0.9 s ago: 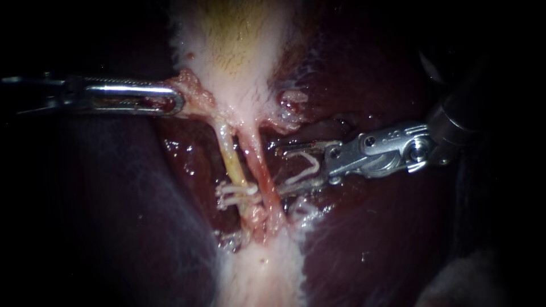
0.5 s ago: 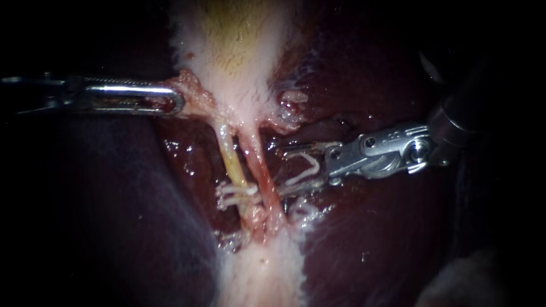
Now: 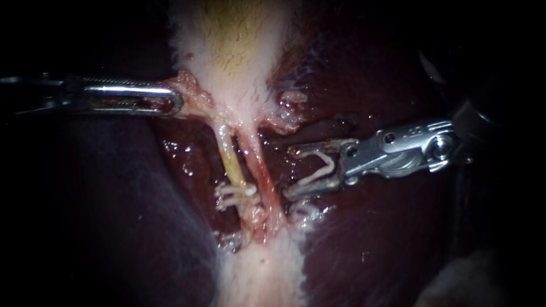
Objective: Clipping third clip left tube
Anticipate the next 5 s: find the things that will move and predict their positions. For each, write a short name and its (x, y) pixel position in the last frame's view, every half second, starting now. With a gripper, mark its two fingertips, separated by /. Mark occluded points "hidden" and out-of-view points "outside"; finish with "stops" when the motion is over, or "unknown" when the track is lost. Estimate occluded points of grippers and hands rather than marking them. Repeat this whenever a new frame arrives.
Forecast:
white surgical clip: (315, 168) (310, 176) (292, 176) (275, 177) (260, 176) (238, 169) (223, 162) (216, 153) (213, 147) (211, 143) (210, 140)
yellowish duct: (233, 167) (233, 167) (233, 167) (231, 167) (229, 166) (227, 165) (226, 163) (226, 161) stops
right gripper: (288, 151)/(286, 195) (281, 159)/(278, 206) (262, 159)/(259, 206) (247, 161)/(243, 206) (237, 158)/(231, 203) (218, 154)/(208, 197) (203, 147)/(190, 188) (195, 137)/(182, 177) (189, 132)/(178, 169) (185, 133)/(176, 162) (180, 133)/(174, 156)

